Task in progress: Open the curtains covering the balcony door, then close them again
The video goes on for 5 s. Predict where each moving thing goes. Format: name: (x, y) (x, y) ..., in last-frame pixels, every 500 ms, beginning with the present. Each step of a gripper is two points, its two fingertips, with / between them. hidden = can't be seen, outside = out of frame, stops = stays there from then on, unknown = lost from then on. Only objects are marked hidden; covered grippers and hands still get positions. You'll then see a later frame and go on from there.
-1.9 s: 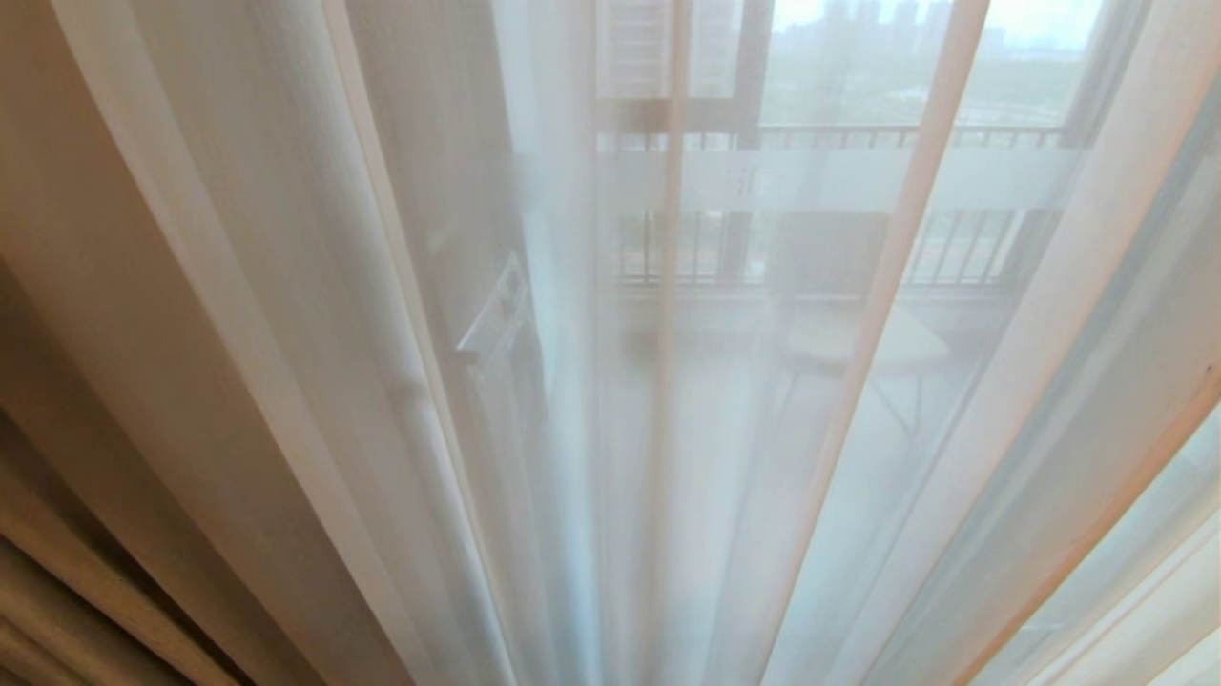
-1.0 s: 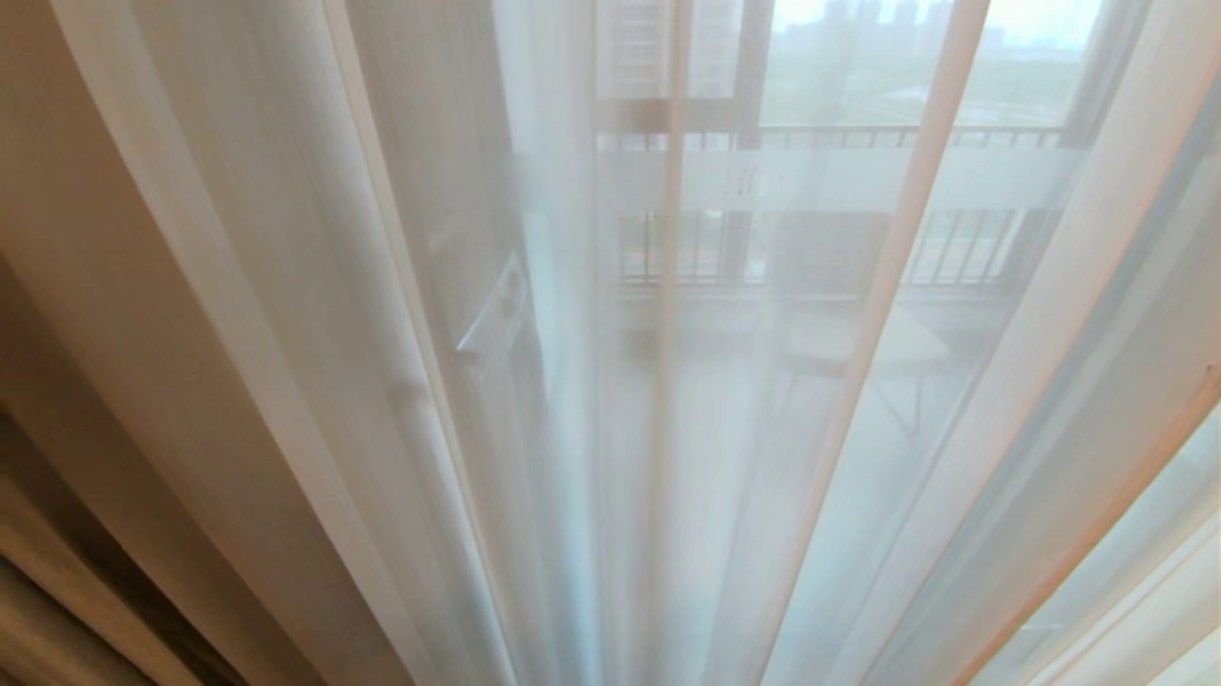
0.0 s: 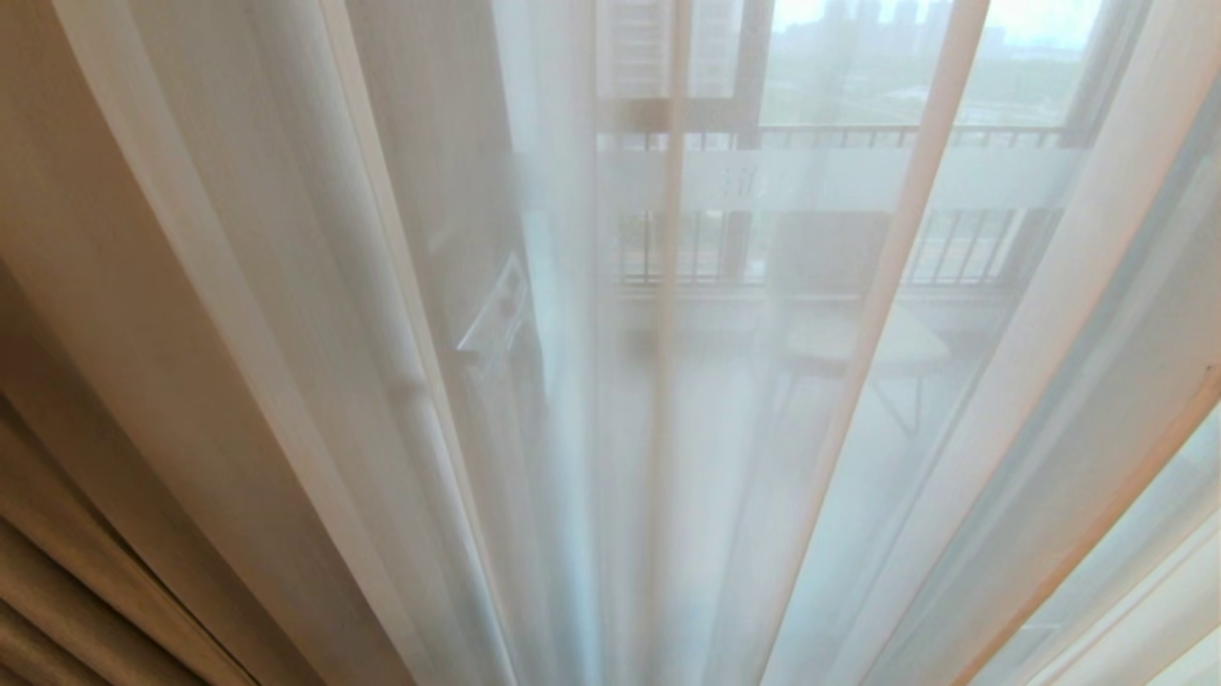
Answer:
brown blackout curtain: (84, 564) (84, 564) (85, 562) (90, 553) (100, 535) (121, 490) (146, 444) (167, 412) (189, 391) (209, 382) (216, 375)
sheer white curtain: (645, 328) (645, 328) (645, 328) (647, 327) (655, 325) (679, 320) (713, 318) (750, 322) (780, 325) (800, 328) (807, 329)
robot's left gripper: outside outside outside outside outside (7, 54)/(12, 52) (114, 46)/(119, 44) (193, 47)/(198, 44) (266, 49)/(271, 47) (316, 70)/(321, 67) (351, 72)/(356, 70)

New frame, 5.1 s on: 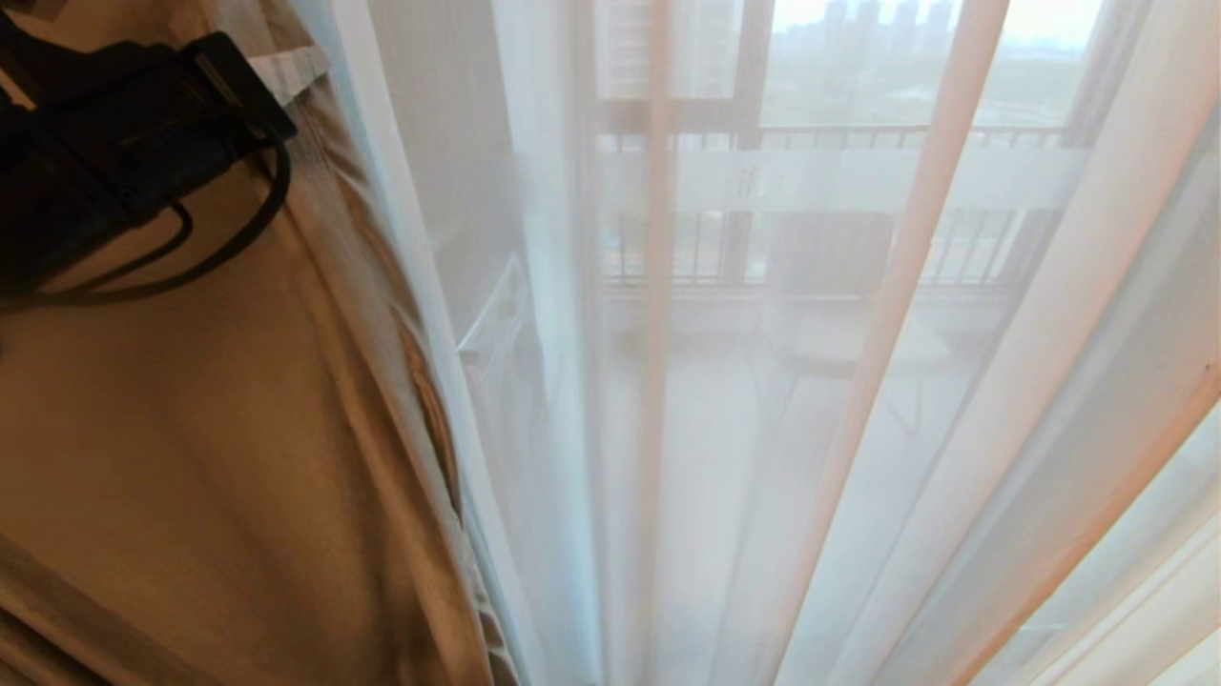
brown blackout curtain: (217, 373) (190, 395) (166, 408) (157, 407) (166, 415) (201, 385) (260, 357) (323, 344) (379, 335) (437, 329) (502, 325)
brown blackout curtain: hidden hidden hidden hidden hidden hidden hidden (1202, 671) (1191, 659) (1176, 645) (1162, 631)
sheer white curtain: (809, 330) (778, 323) (753, 321) (747, 321) (745, 321) (794, 327) (867, 334) (932, 341) (984, 349) (1035, 367) (1078, 399)
robot's left gripper: (341, 71)/(345, 69) (249, 61)/(253, 58) (177, 60)/(182, 57) (158, 67)/(187, 54) (128, 116)/(201, 85) (39, 239)/(139, 201) outside/(92, 231) (39, 276)/(44, 274) (73, 443)/(77, 443) (95, 615)/(99, 615) outside

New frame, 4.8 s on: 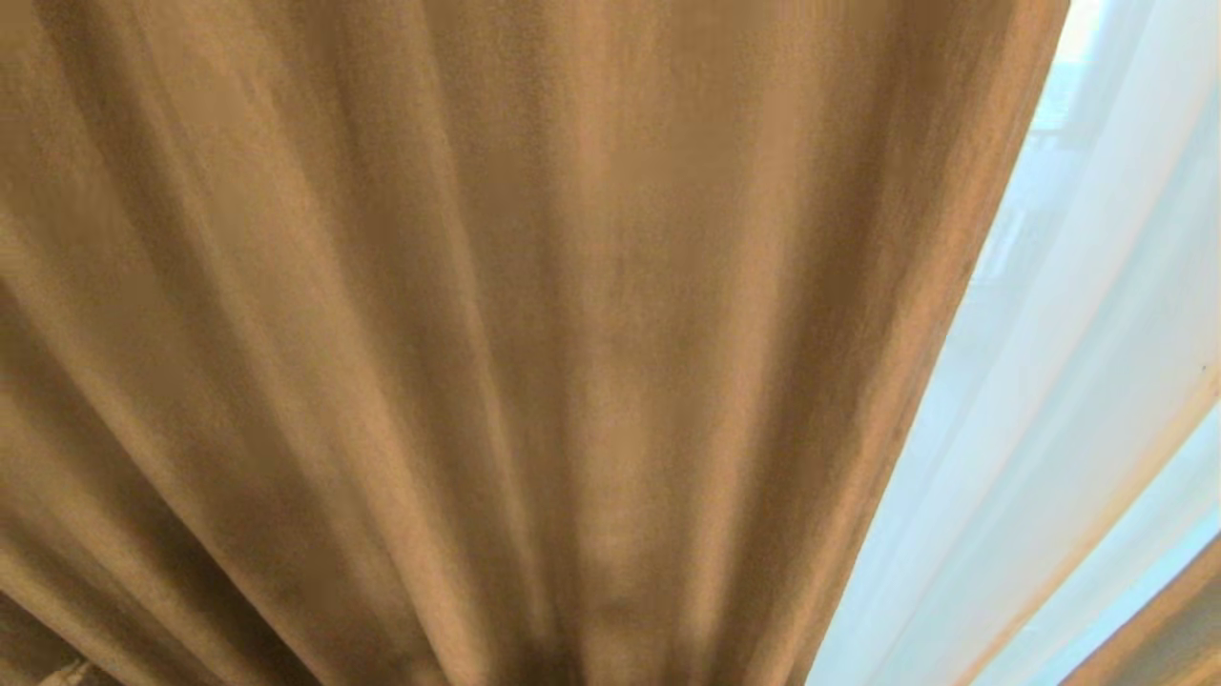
brown blackout curtain: (473, 326) (539, 324) (584, 328) (608, 337) (625, 342) (627, 343) (624, 343) (621, 343) (600, 336) (575, 327) (524, 325)
brown blackout curtain: (1168, 636) (1155, 621) (1160, 621) (1177, 638) hidden hidden hidden (1185, 651) (1157, 613) (1124, 549) (1096, 462)
sheer white curtain: (1065, 381) (1090, 441) (1108, 523) (1129, 570) hidden hidden hidden hidden hidden hidden hidden
robot's left gripper: (88, 677)/(93, 677) outside outside stops

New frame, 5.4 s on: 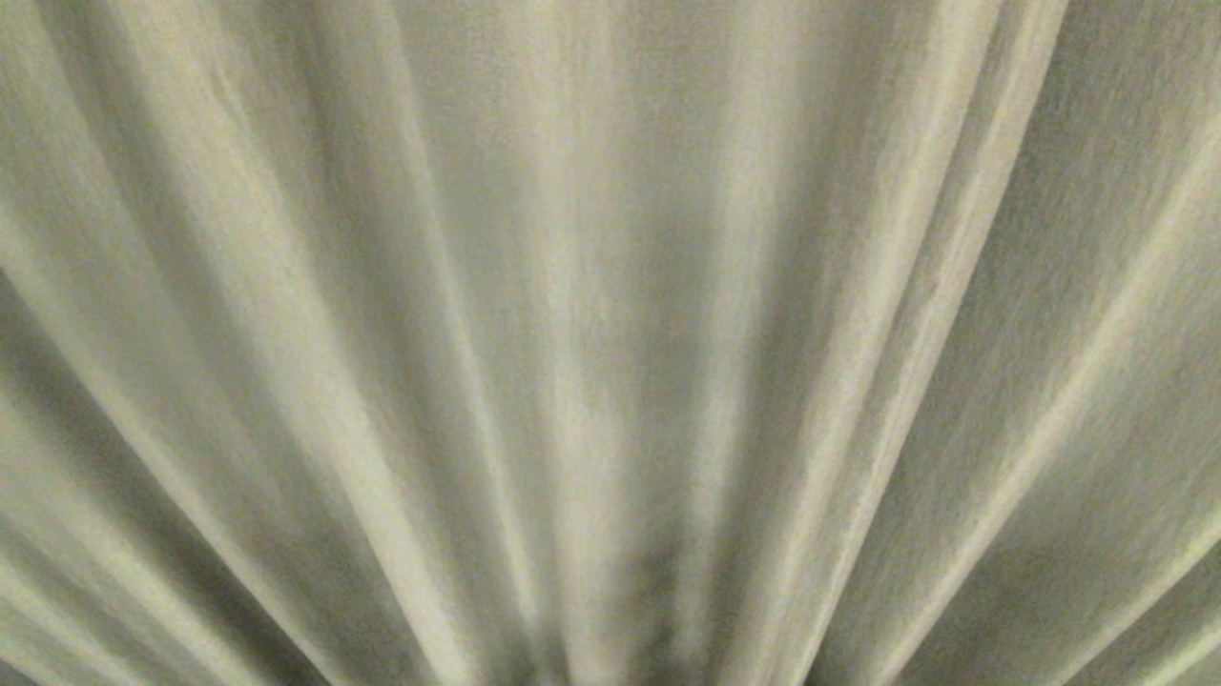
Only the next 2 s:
brown blackout curtain: (469, 328) (410, 334) (375, 337) stops
brown blackout curtain: (1070, 396) (1017, 369) (986, 353) stops

